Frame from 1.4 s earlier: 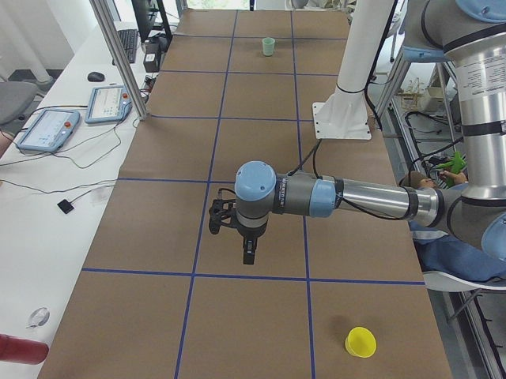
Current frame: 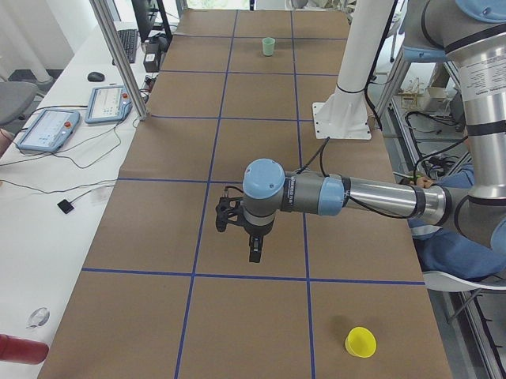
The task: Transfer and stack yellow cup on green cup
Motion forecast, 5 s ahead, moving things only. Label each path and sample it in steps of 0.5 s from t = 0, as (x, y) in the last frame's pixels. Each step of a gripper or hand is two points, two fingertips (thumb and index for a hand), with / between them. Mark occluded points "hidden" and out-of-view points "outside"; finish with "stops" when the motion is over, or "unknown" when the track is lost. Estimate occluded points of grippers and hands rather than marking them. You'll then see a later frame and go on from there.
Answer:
robot's left gripper: (254, 257)/(257, 229) (261, 259)/(263, 231) (262, 259)/(264, 230) (266, 253)/(264, 225) (280, 257)/(269, 231) (285, 266)/(267, 245) (289, 281)/(266, 266) (301, 287)/(275, 282) (339, 290)/(313, 296) (355, 306)/(330, 315) (357, 326)/(333, 334)

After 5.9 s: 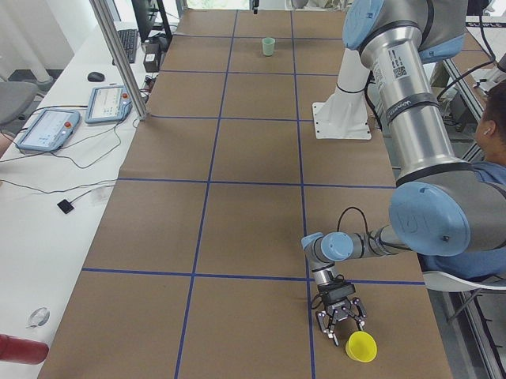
yellow cup: (361, 347) (361, 347) (362, 347) (362, 350) (363, 365) (357, 375) (308, 349) (269, 305) (243, 237) (217, 169) (213, 122)
robot's left gripper: (365, 337)/(341, 347) (372, 344)/(348, 354) (372, 347)/(348, 357) (371, 353)/(352, 361) (385, 377)/outside outside (314, 375)/(293, 363) (263, 330)/(249, 314) (211, 249)/(204, 234) (197, 172)/(197, 158) (212, 121)/(218, 111)
robot's right gripper: (256, 15)/(255, 11) (256, 15)/(255, 12) (257, 16)/(255, 12) (258, 16)/(256, 12) (260, 16)/(258, 13) (264, 17)/(261, 14) (264, 17)/(261, 14) (262, 19)/(260, 15) (259, 22)/(257, 18) (248, 25)/(247, 21) (234, 30)/(234, 27)

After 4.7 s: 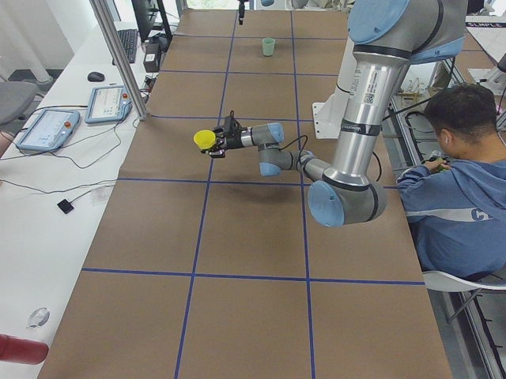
yellow cup: (206, 140) (219, 109) (238, 89) (247, 84) (252, 84) (253, 84) (253, 84) (254, 84) (255, 83) (256, 82) (255, 77)
robot's left gripper: (202, 147)/(205, 135) (219, 108)/(228, 101) (230, 94)/(242, 90) (244, 87)/(256, 84) (246, 88)/(258, 85) (246, 89)/(258, 86) (246, 89)/(259, 86) (248, 88)/(260, 85) (248, 86)/(261, 82) stops
robot's right gripper: (241, 26)/(240, 23) (232, 35)/(231, 32) (231, 45)/(228, 44) (237, 53)/(234, 53) (250, 67)/(246, 67) (256, 74)/(252, 74) (255, 76)/(252, 75) (254, 77)/(251, 77) (255, 80)/(253, 79) stops

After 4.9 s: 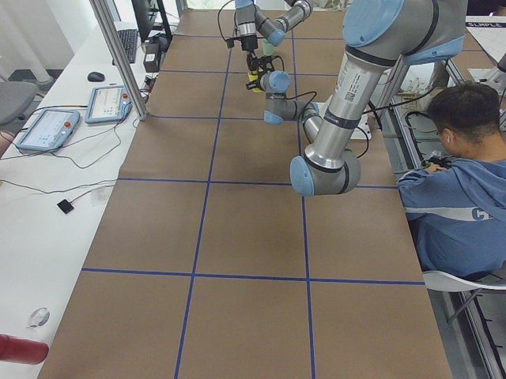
yellow cup: (256, 81) (252, 65) (248, 49) (247, 35) (258, 31) (264, 30) (265, 32) (267, 36) (268, 39) stops
person's hand: (434, 169)/(440, 166) (433, 168)/(437, 164) (432, 167)/(435, 162) (431, 167)/(431, 161) (429, 167)/(425, 163) (429, 167)/(422, 164) (431, 167)/(426, 163) (432, 166)/(429, 162) (432, 166)/(432, 162) stops
robot's left gripper: (251, 84)/(263, 81) (250, 84)/(266, 78) (248, 85)/(264, 78) (243, 94)/(259, 88) (241, 99)/(256, 92) (240, 100)/(255, 93) (240, 100)/(255, 93) (240, 101)/(255, 93) (240, 99)/(255, 92) (236, 107)/(250, 99) (200, 161)/(213, 151)
robot's right gripper: (255, 80)/(255, 80) (253, 74)/(252, 74) (244, 50)/(244, 50) (250, 30)/(250, 30) (264, 23)/(264, 23) (266, 28)/(267, 28) (268, 30)/(268, 30) (269, 31)/(269, 31) (269, 32)/(269, 31) (266, 32)/(269, 28) (257, 30)/(262, 25)

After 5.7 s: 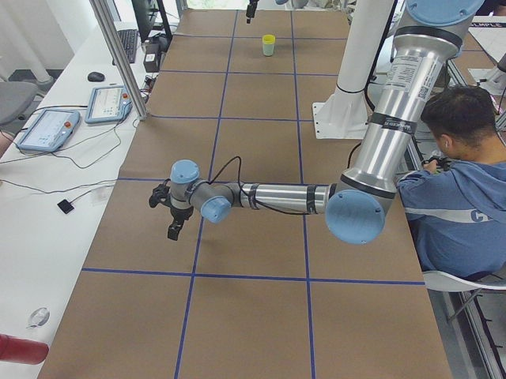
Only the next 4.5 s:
robot's left gripper: (176, 237)/(186, 219) (191, 269)/(199, 243) (219, 283)/(224, 254) (239, 283)/(243, 254) (266, 278)/(269, 249) (272, 271)/(275, 242) (272, 272)/(275, 243) (272, 271)/(275, 243) (272, 268)/(275, 240) (269, 266)/(273, 238)
robot's right gripper: (249, 24)/(253, 19) (245, 15)/(248, 8) (246, 12)/(249, 5) (251, 10)/(252, 4) stops

